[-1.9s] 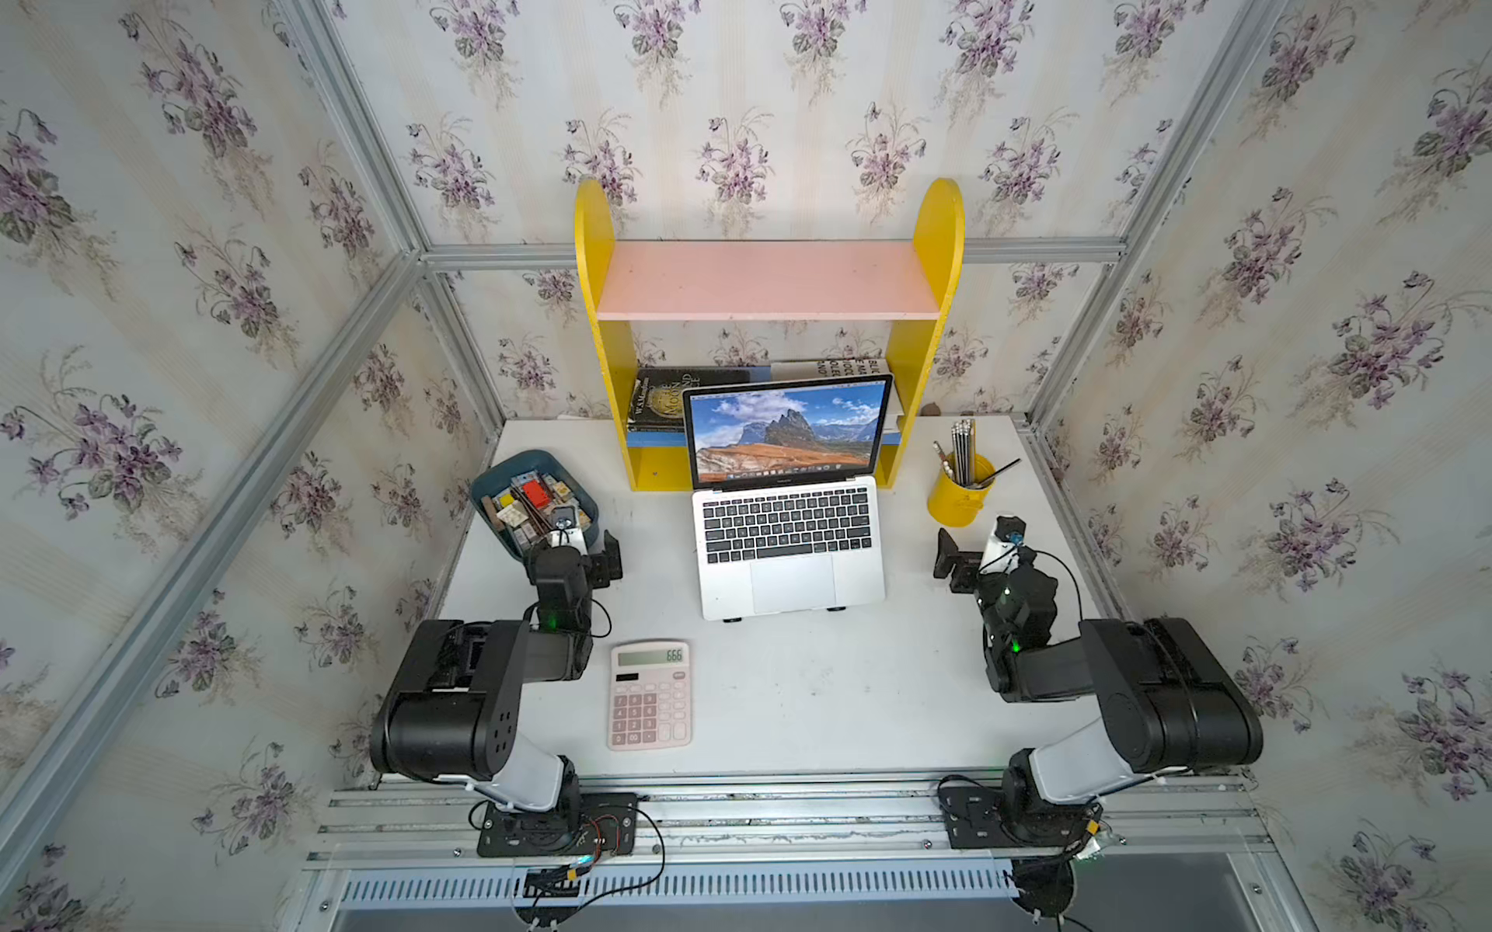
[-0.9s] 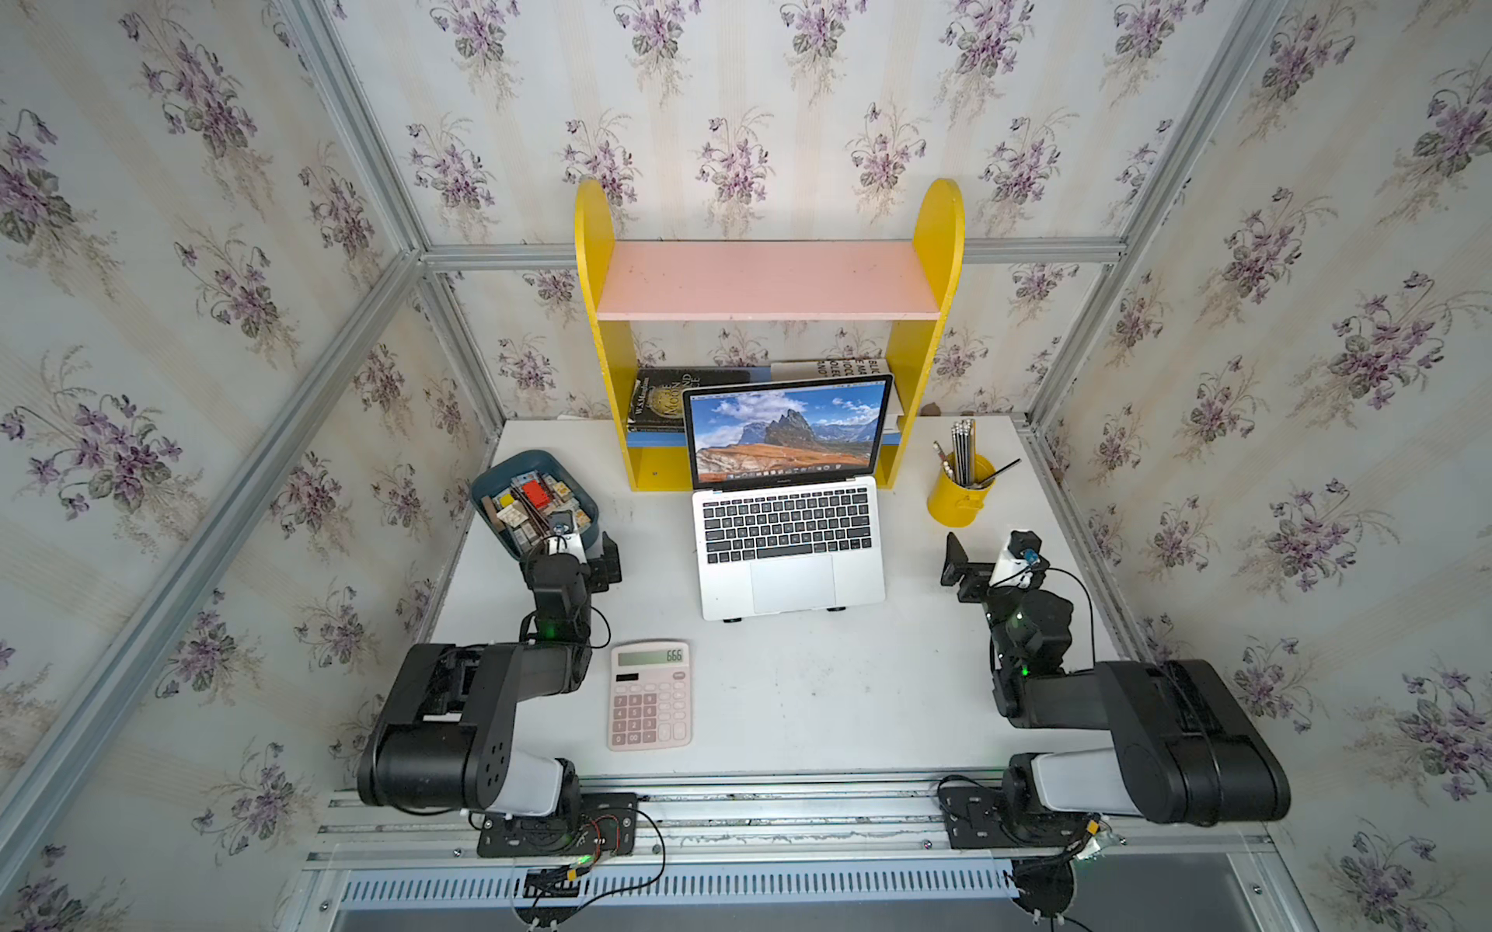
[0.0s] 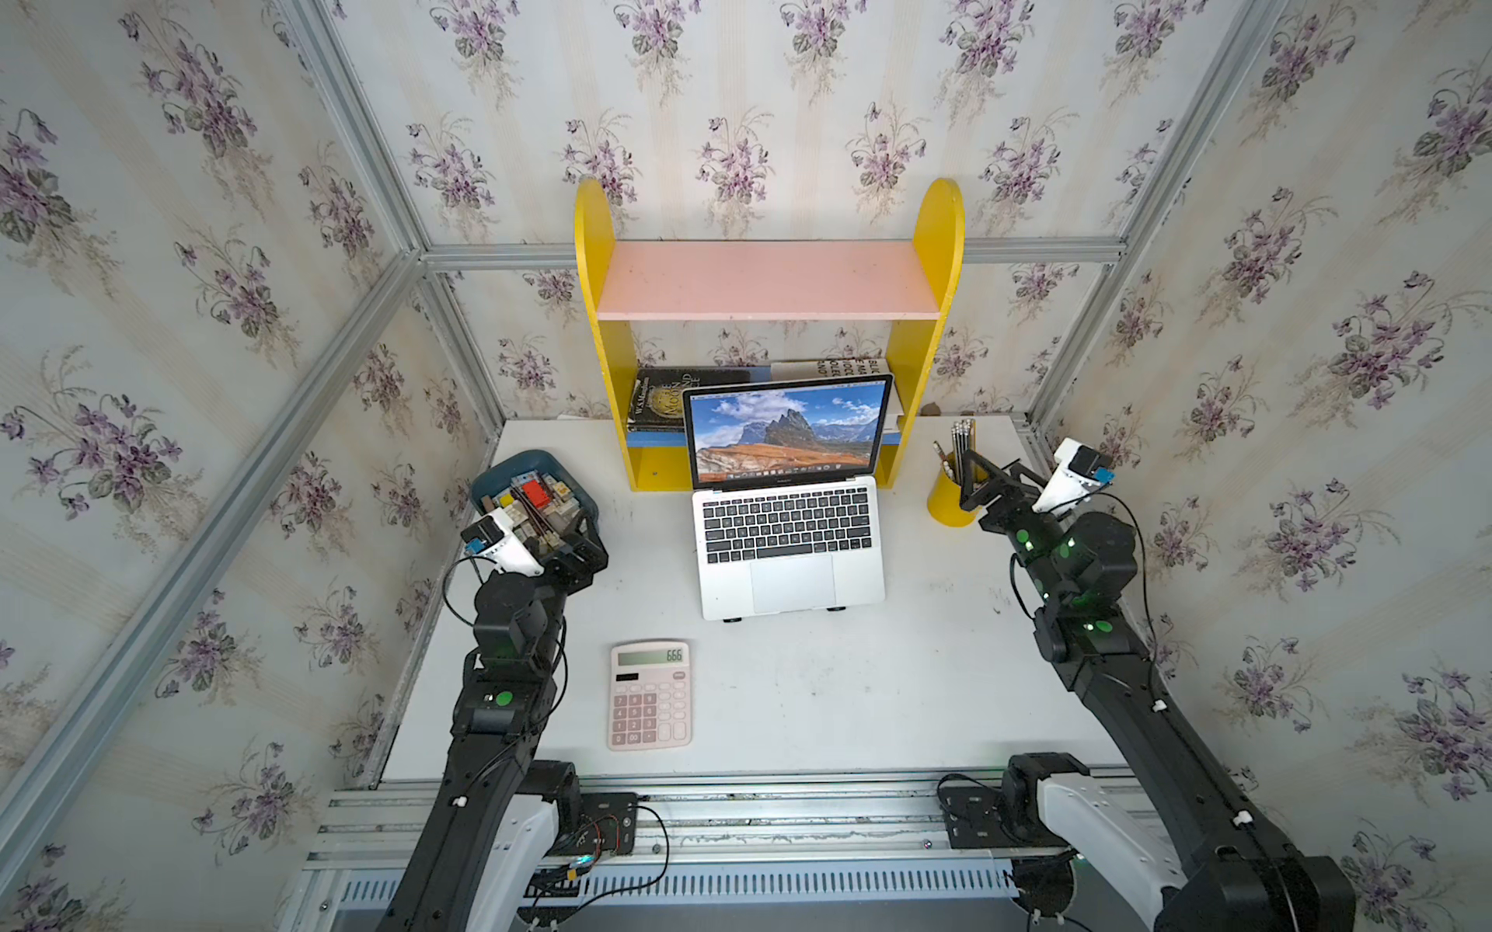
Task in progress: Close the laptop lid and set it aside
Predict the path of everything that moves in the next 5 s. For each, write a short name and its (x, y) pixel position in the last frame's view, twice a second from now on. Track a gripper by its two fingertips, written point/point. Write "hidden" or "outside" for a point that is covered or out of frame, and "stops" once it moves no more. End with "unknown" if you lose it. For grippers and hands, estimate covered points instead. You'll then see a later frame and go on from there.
robot's left gripper: (534, 539)/(585, 512) (567, 570)/(610, 549) (584, 587)/(625, 567) stops
robot's right gripper: (969, 452)/(1014, 465) (900, 395)/(948, 395) (848, 339)/(899, 338) (815, 319)/(861, 323) (797, 330)/(837, 336) (792, 349)/(834, 354) (791, 353)/(834, 357) (786, 365)/(831, 363) (787, 378)/(838, 364) (788, 398)/(836, 364) (790, 420)/(823, 367)

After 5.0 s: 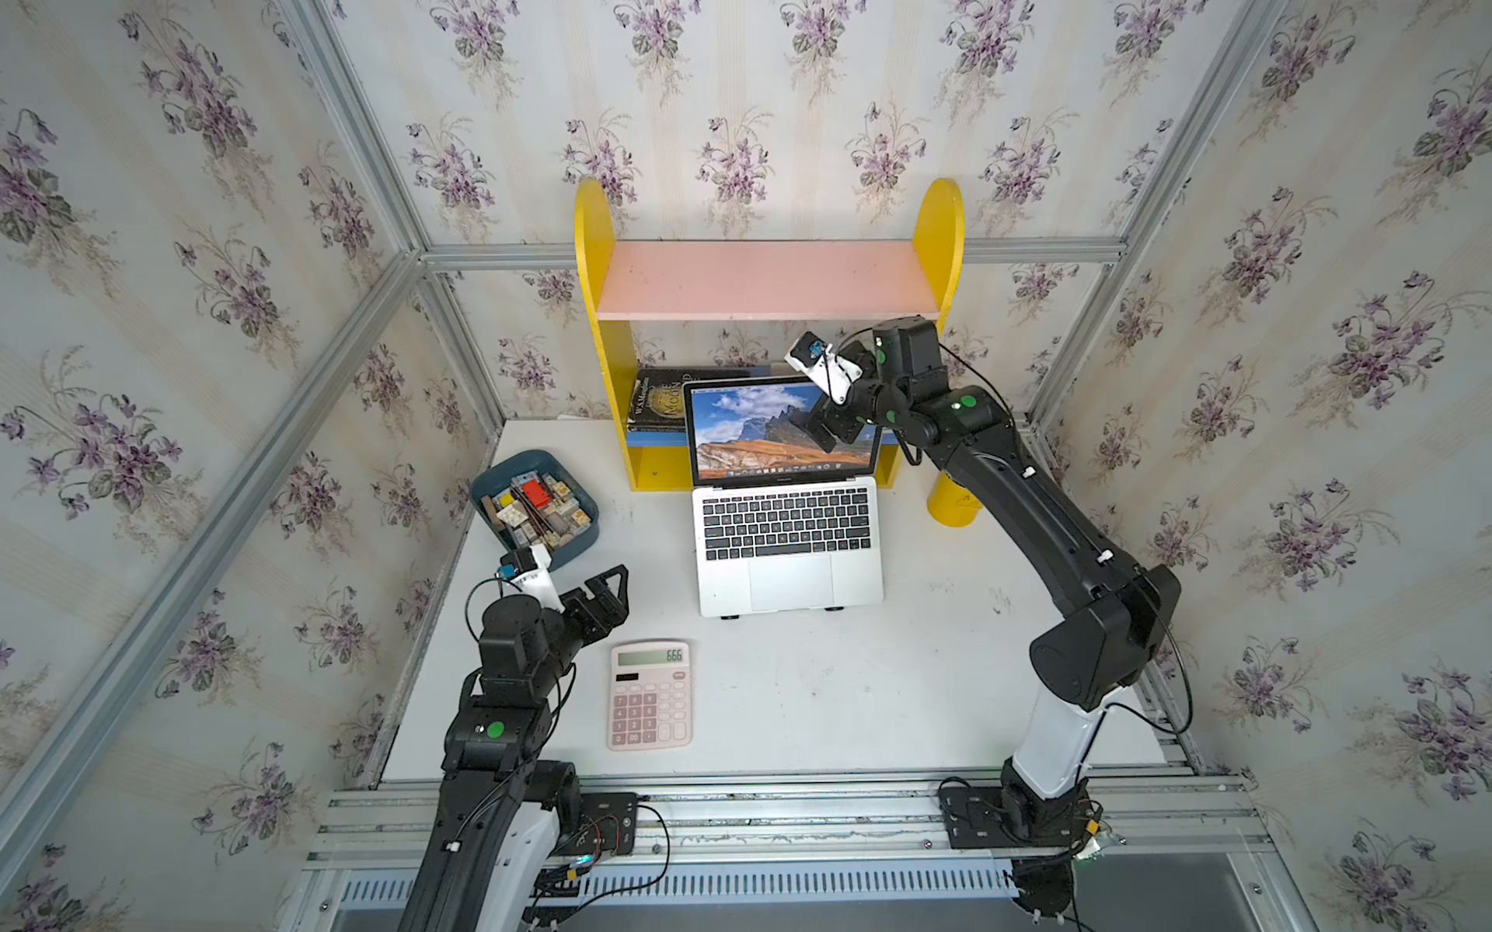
silver laptop: (788, 496) (788, 501) (786, 512) (786, 519) (783, 535) stops
robot's right gripper: (790, 419)/(824, 367) (793, 435)/(819, 376) (787, 466)/(812, 403) (779, 482)/(805, 418) (769, 500)/(795, 436) (768, 546)/(789, 481) (765, 576)/(785, 512) (762, 594)/(780, 531) (760, 604)/(778, 543) (758, 613)/(776, 554) (758, 620)/(774, 562)

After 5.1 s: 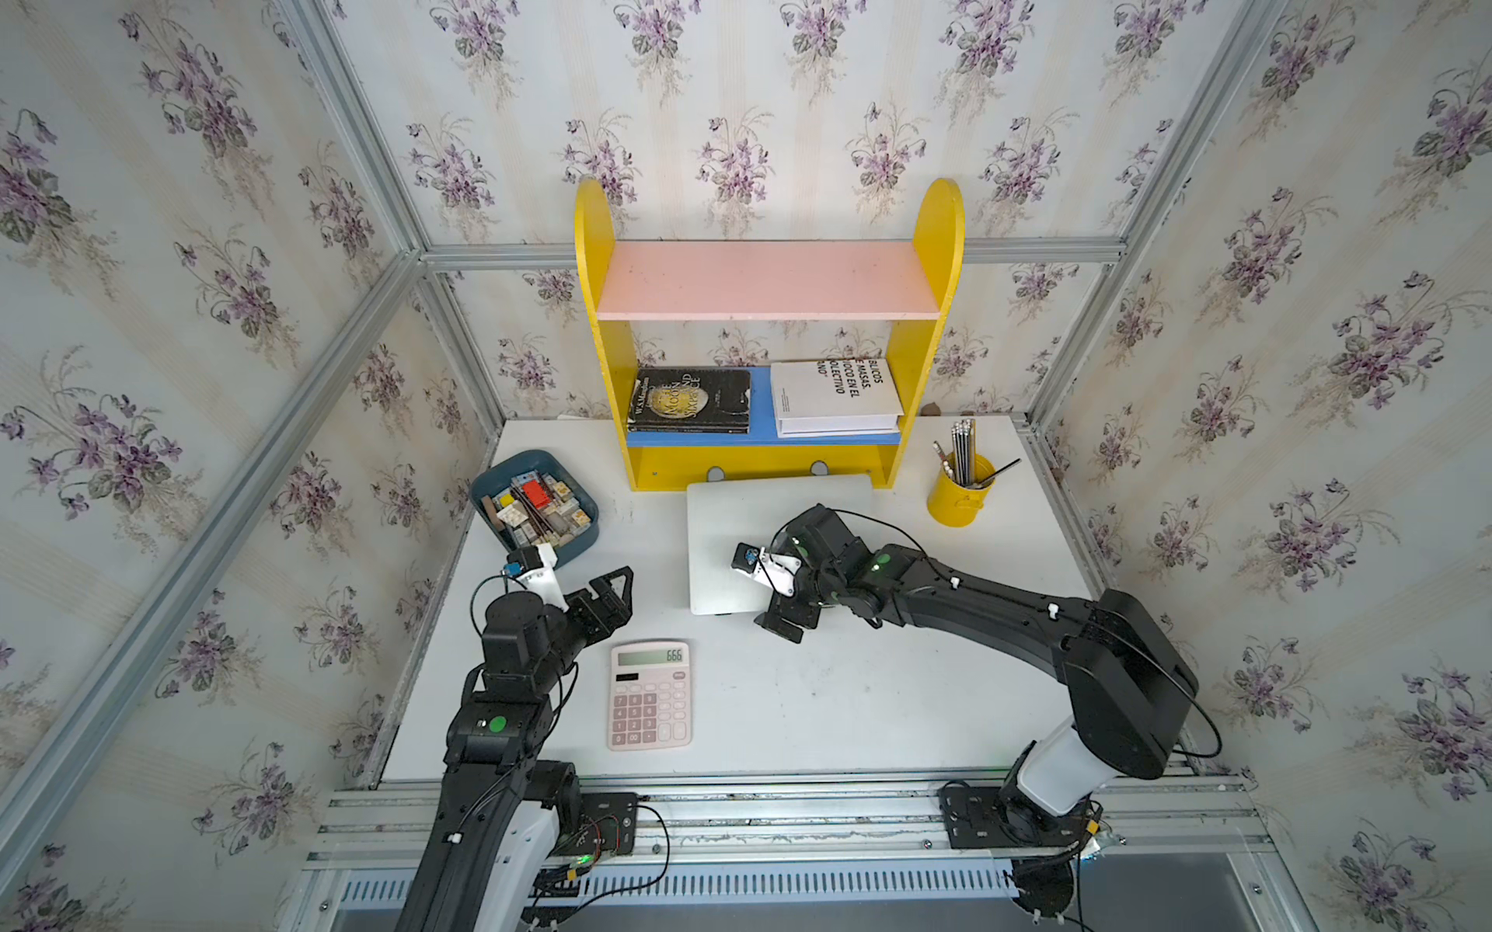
robot's left gripper: (589, 591)/(629, 572) (589, 591)/(629, 572) (589, 591)/(629, 572) (594, 593)/(633, 574) (614, 590)/(651, 572) (648, 606)/(684, 591) (657, 606)/(693, 589) (671, 608)/(703, 591) (680, 603)/(707, 589) (686, 603)/(708, 591) (692, 601)/(709, 590)
robot's right gripper: (758, 620)/(775, 563) (758, 620)/(775, 564) (759, 617)/(778, 565) (763, 606)/(786, 554) (801, 562)/(841, 531) (864, 559)/(903, 558) (879, 571)/(908, 582) (873, 581)/(891, 596) (869, 580)/(880, 594) (865, 575)/(873, 587) (864, 572)/(871, 583)

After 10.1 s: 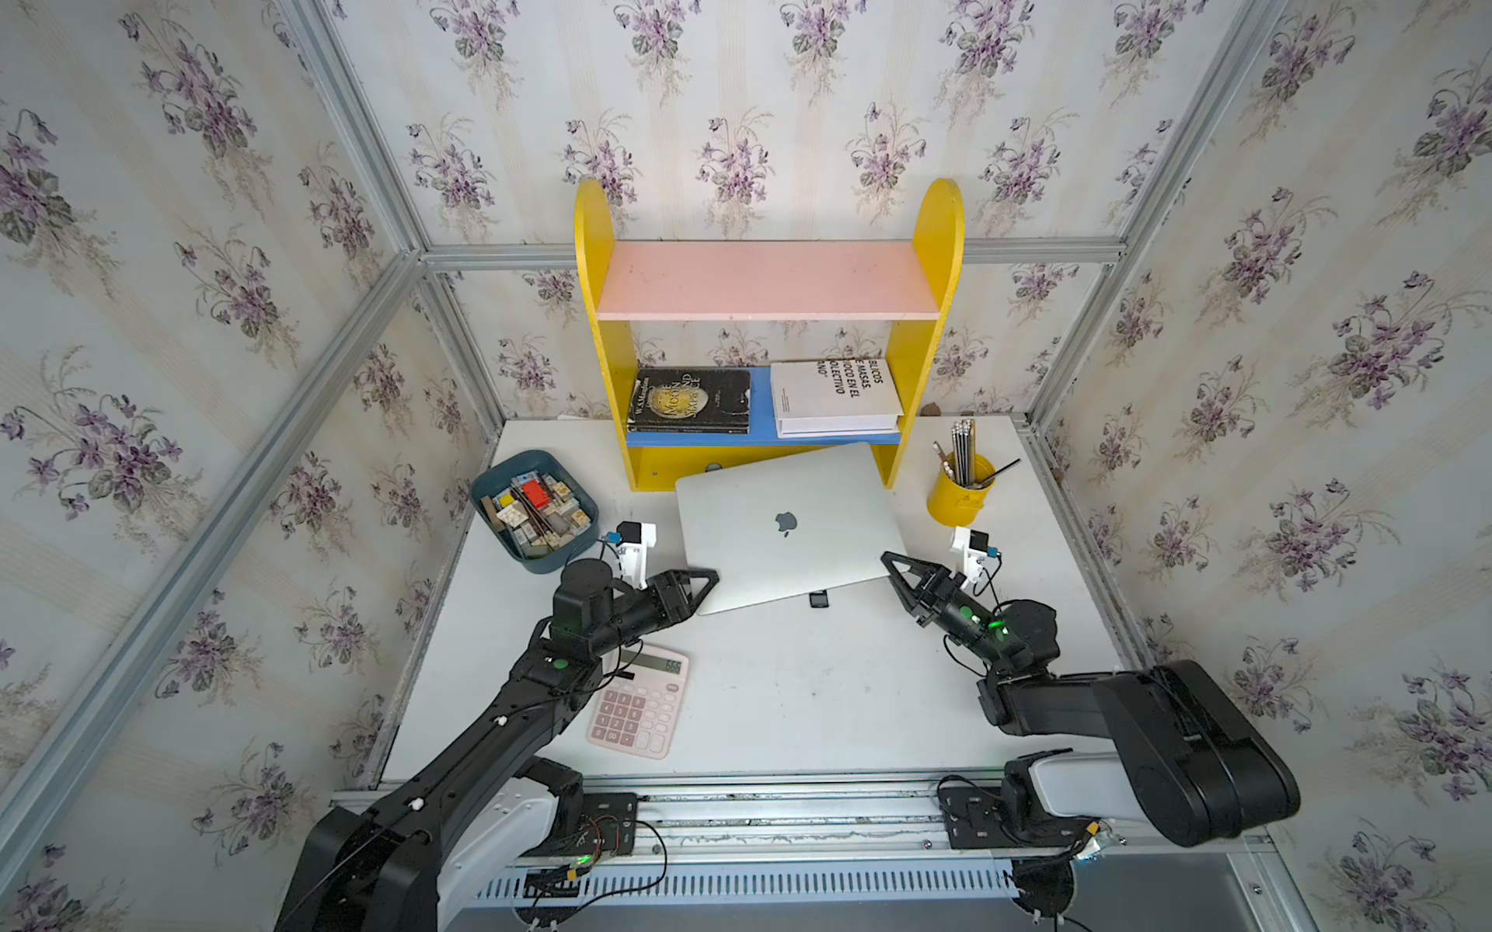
silver laptop: (788, 527) (791, 510) (793, 494) (800, 461) (804, 426) (804, 400) (802, 377) (795, 347) (794, 326) (787, 306) (783, 297)
robot's left gripper: (704, 582)/(717, 577) (709, 580)/(719, 577) (710, 560)/(718, 557) (713, 523)/(721, 520) (712, 482)/(720, 479) (710, 449)/(718, 445) (706, 423)/(714, 419) (701, 392)/(708, 387) (701, 365)/(708, 359) (695, 344)/(702, 337) (693, 334)/(699, 327)
robot's right gripper: (884, 556)/(882, 559) (892, 537)/(891, 539) (897, 517)/(896, 520) (904, 492)/(903, 495) (905, 463)/(905, 466) (903, 446)/(902, 450) (897, 424)/(896, 428) (889, 392)/(889, 397) (883, 372)/(884, 378) (874, 350)/(875, 356) (869, 339)/(870, 345)

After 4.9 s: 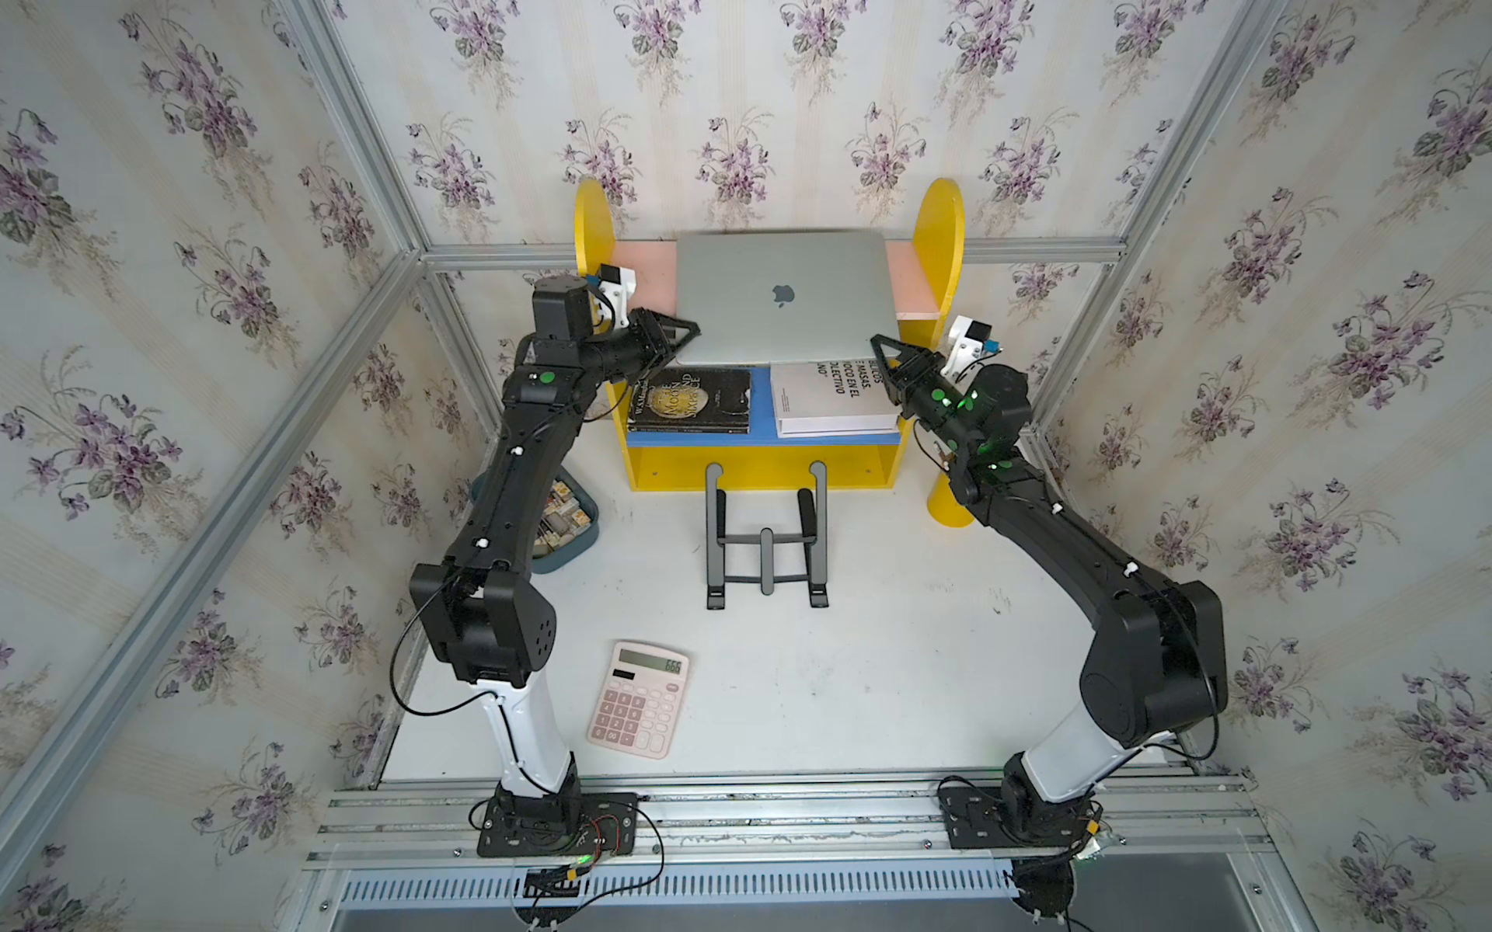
robot's left gripper: (693, 334)/(699, 328) (690, 334)/(700, 324) (691, 340)/(704, 324) (692, 339)/(710, 317) (679, 353)/(699, 331) (686, 354)/(692, 345) (682, 338)/(685, 333) (673, 318)/(677, 310) (664, 323)/(674, 304) (657, 343)/(668, 325) (670, 363)/(676, 356)
robot's right gripper: (870, 340)/(870, 346) (867, 337)/(868, 342) (860, 342)/(861, 347) (864, 342)/(864, 348) (879, 337)/(878, 343) (882, 329)/(881, 336) (880, 326)/(879, 333) (874, 316)/(874, 327) (878, 305)/(878, 323) (880, 318)/(881, 333) (878, 336)/(879, 338)

